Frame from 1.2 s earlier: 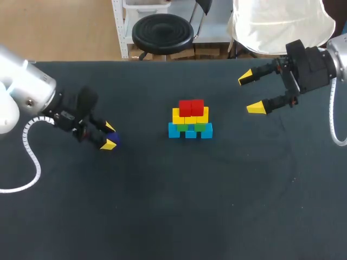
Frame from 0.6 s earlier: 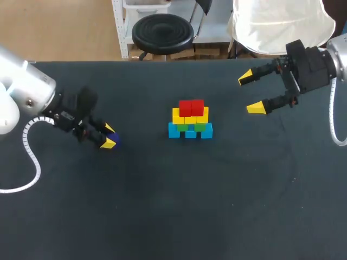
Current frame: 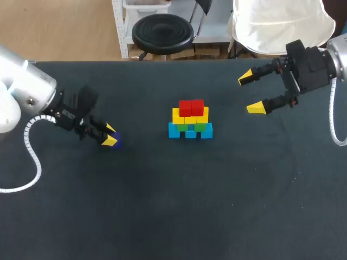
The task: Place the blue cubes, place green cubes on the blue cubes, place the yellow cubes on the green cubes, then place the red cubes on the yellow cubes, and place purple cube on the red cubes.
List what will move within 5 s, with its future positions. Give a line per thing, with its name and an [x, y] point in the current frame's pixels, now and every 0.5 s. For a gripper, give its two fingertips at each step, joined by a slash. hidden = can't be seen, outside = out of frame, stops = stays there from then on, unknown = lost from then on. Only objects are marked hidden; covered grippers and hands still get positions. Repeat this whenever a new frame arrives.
purple cube: [115, 141] [122, 134] [127, 124] [131, 118] [136, 116] [143, 111] [152, 107] [169, 104] [175, 102] [181, 99] [186, 99]
robot's left gripper: [114, 135]/[114, 142] [122, 128]/[122, 135] [126, 118]/[126, 126] [132, 111]/[132, 119] [132, 111]/[132, 119] [135, 107]/[135, 115] [152, 100]/[151, 108] [169, 95]/[169, 103] [175, 95]/[174, 104] [180, 93]/[180, 101] [192, 89]/[192, 97]

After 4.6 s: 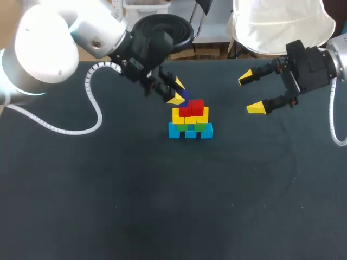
purple cube: [182, 99] [186, 99] [191, 100] stops
robot's left gripper: [182, 91]/[182, 100] [193, 90]/[194, 98] [193, 93]/[194, 101] [191, 94]/[192, 102] [190, 94]/[191, 102] [191, 94]/[192, 102] [191, 94]/[192, 102] [191, 92]/[192, 100] [191, 92]/[193, 100] [191, 93]/[193, 101] [190, 90]/[193, 103]

